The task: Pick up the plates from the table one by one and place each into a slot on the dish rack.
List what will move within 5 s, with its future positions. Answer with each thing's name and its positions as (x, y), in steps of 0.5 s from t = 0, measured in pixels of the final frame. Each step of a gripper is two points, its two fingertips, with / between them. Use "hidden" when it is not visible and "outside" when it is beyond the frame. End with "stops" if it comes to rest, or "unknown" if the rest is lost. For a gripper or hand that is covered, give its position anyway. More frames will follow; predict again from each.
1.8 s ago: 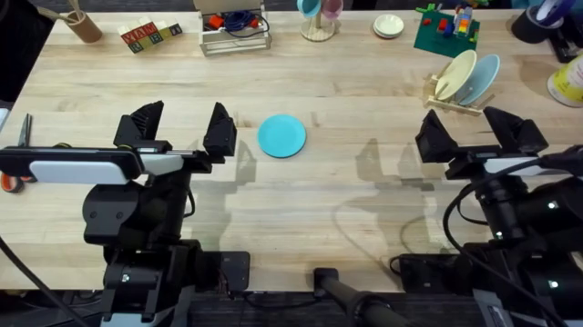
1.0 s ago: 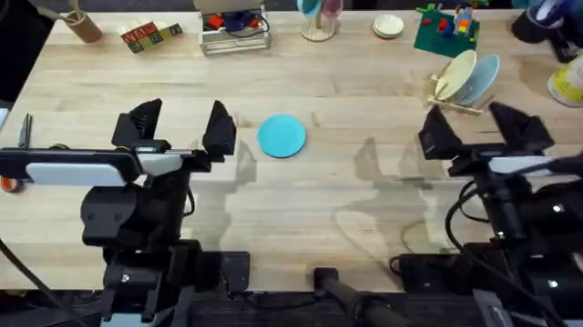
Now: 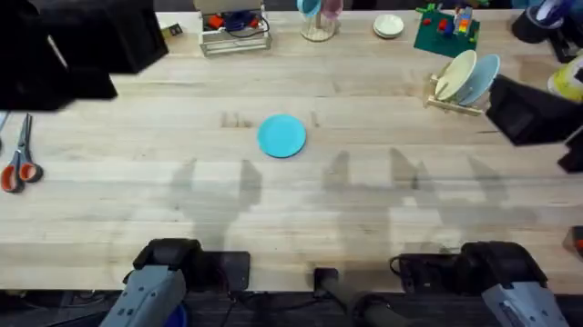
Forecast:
robot's left gripper: (41, 15)/(140, 14) (118, 37)/(190, 31) (140, 55)/(195, 49) (183, 53)/(183, 53) (203, 65)/(203, 64) (234, 89)/(234, 89) (262, 116)/(262, 116) (271, 118)/(271, 118) (272, 124)/(272, 124) (275, 134)/(275, 134) (276, 134)/(276, 134)
robot's right gripper: (504, 78)/(581, 73) (491, 67)/(562, 61) (485, 62)/(553, 56) stops

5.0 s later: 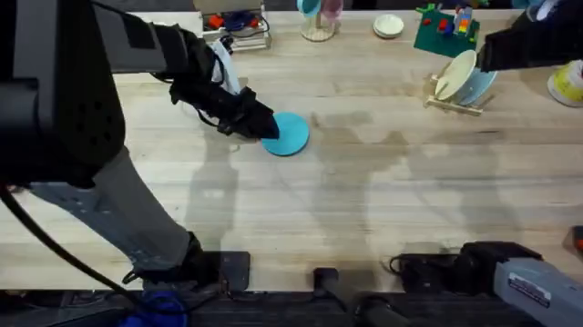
robot's left gripper: (276, 133)/(276, 133) (272, 96)/(272, 96) (270, 96)/(270, 96) (272, 110)/(272, 110) (274, 128)/(274, 128) stops
robot's right gripper: (485, 60)/(554, 55) (485, 60)/(554, 55) (485, 60)/(554, 55) (485, 60)/(554, 55) (485, 60)/(554, 55) (485, 60)/(554, 55) (485, 57)/(553, 59) (456, 58)/(506, 80) (406, 80)/(440, 109) (355, 92)/(386, 117) (303, 108)/(332, 127)

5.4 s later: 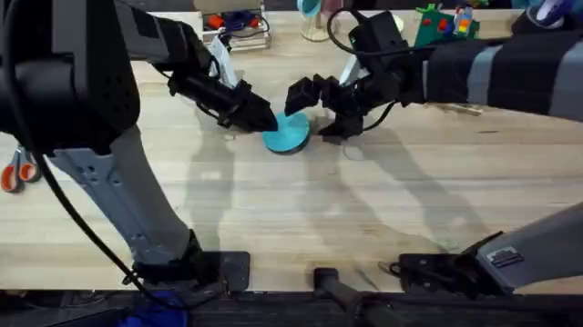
turquoise plate: (285, 132) (285, 132) (285, 132) (285, 132) (285, 132) (284, 130) (322, 121) (359, 112) (378, 100) (379, 98) (406, 85)
robot's left gripper: (275, 126)/(275, 126) (275, 126)/(275, 126) (275, 126)/(275, 126) (275, 126)/(275, 126) (275, 126)/(275, 126) (274, 125)/(274, 125) (267, 127)/(267, 127) (234, 101)/(234, 101) (196, 84)/(196, 84) (166, 82)/(221, 85) (166, 82)/(221, 85)
robot's right gripper: (290, 113)/(320, 131) (282, 118)/(312, 134) (282, 118)/(312, 134) (282, 117)/(313, 133) (290, 121)/(307, 130) (301, 126)/(301, 126) (305, 124)/(305, 124) (367, 108)/(367, 108) (397, 90)/(397, 90) (397, 88)/(397, 88) (409, 82)/(409, 82)

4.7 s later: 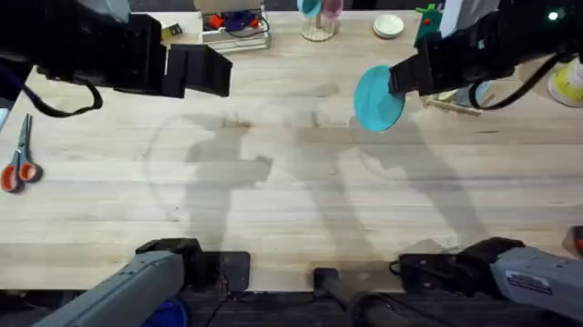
turquoise plate: (379, 98) (424, 77) (471, 76) (499, 79) (512, 74) (526, 70) (521, 63) (516, 57) (512, 50) (507, 54) (503, 57)
robot's right gripper: (397, 88)/(397, 88) (437, 68)/(437, 68) (508, 67)/(508, 67) (553, 76)/(553, 76) (563, 79)/(563, 79) (557, 57)/(557, 57) (565, 49)/(565, 49) (552, 42)/(552, 42) (542, 37)/(542, 37) stops

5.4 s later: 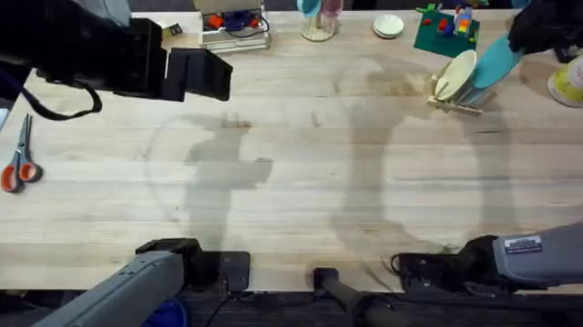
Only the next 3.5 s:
turquoise plate: (499, 60) (494, 61) (489, 63) (484, 66) (480, 70) (476, 75) (473, 77) (471, 78)
robot's right gripper: (523, 47)/(523, 47) (515, 51)/(515, 51) (509, 50)/(509, 50) (502, 54)/(502, 54) (493, 61)/(493, 61) (489, 61)/(497, 62) (494, 48)/(521, 51) (525, 44)/outside

